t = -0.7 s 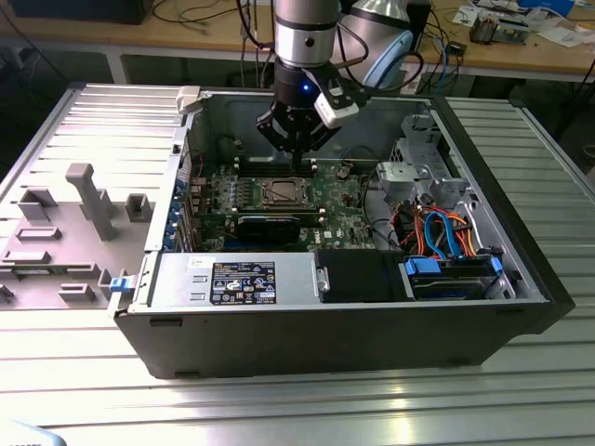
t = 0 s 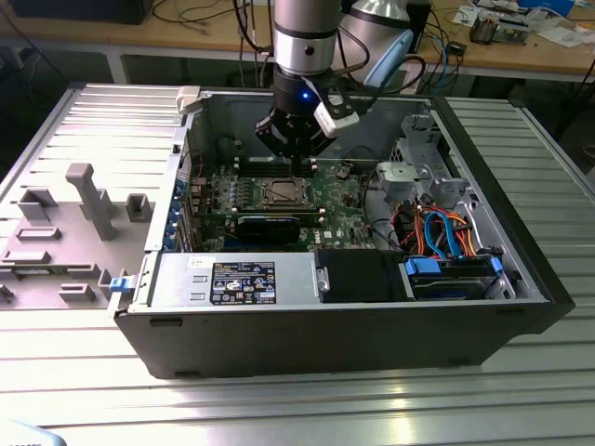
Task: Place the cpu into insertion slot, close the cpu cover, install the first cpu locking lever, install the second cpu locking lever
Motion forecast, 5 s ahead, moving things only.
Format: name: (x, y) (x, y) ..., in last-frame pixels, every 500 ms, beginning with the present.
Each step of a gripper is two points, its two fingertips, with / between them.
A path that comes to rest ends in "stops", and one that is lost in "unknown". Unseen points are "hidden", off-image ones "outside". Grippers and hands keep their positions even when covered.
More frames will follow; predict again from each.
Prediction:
gripper: (296, 175)/(295, 175) (294, 174)/(294, 174) (293, 179)/(293, 179) (291, 188)/(291, 188) (283, 192)/(283, 192) (280, 196)/(279, 196) (277, 197)/(277, 197) (270, 199)/(269, 199) (264, 203)/(264, 203) stops

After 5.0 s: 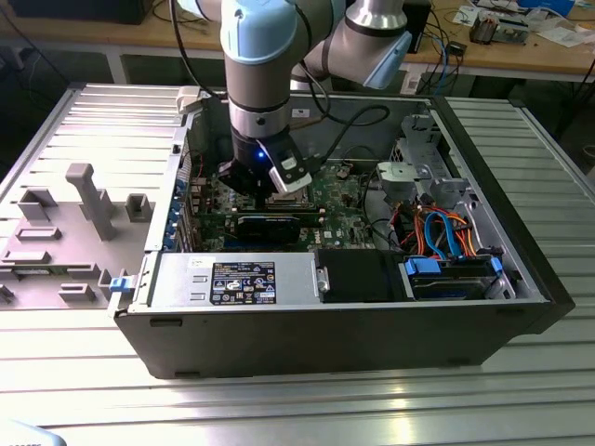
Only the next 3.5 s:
gripper: (262, 206)/(262, 206) (261, 206)/(261, 206) (261, 206)/(261, 206) (261, 204)/(261, 204) (271, 203)/(271, 203) (275, 198)/(275, 198) (280, 193)/(279, 193) (287, 192)/(287, 192)

